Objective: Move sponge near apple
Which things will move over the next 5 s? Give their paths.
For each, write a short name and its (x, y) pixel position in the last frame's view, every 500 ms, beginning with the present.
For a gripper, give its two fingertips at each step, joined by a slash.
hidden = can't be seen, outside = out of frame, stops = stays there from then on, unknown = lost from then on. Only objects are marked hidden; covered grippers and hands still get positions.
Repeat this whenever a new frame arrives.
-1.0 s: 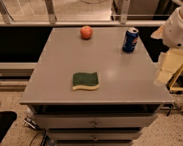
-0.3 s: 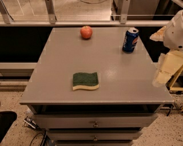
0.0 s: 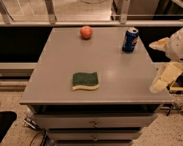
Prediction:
green and yellow sponge: (86, 81) (86, 81) (86, 81) (86, 81) (86, 81) (86, 81) (86, 81) (85, 82) (82, 83) (80, 85) (80, 84)
cream two-finger robot gripper: (150, 46)/(152, 90) (142, 51)/(138, 92) (132, 49)/(125, 89) (126, 48)/(119, 87) (119, 47)/(113, 85) (107, 49)/(103, 87) (100, 56)/(98, 94) (94, 65)/(93, 100) (87, 74)/(90, 102) (86, 77)/(86, 96) (87, 77)/(86, 94)

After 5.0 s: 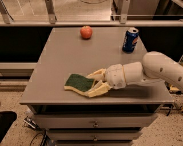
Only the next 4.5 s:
green and yellow sponge: (80, 84) (84, 75) (88, 65) (93, 51) (95, 38) (92, 33) (90, 36) (89, 39) (89, 43) (90, 42)
cream two-finger robot gripper: (87, 77)/(86, 94) (91, 68)/(89, 84) (95, 59)/(93, 74) (101, 46)/(97, 60) (102, 34)/(97, 45) (99, 30)/(94, 38) (97, 34)/(90, 42) (95, 37)/(88, 45) (96, 42)/(88, 49) (97, 41)/(88, 48)

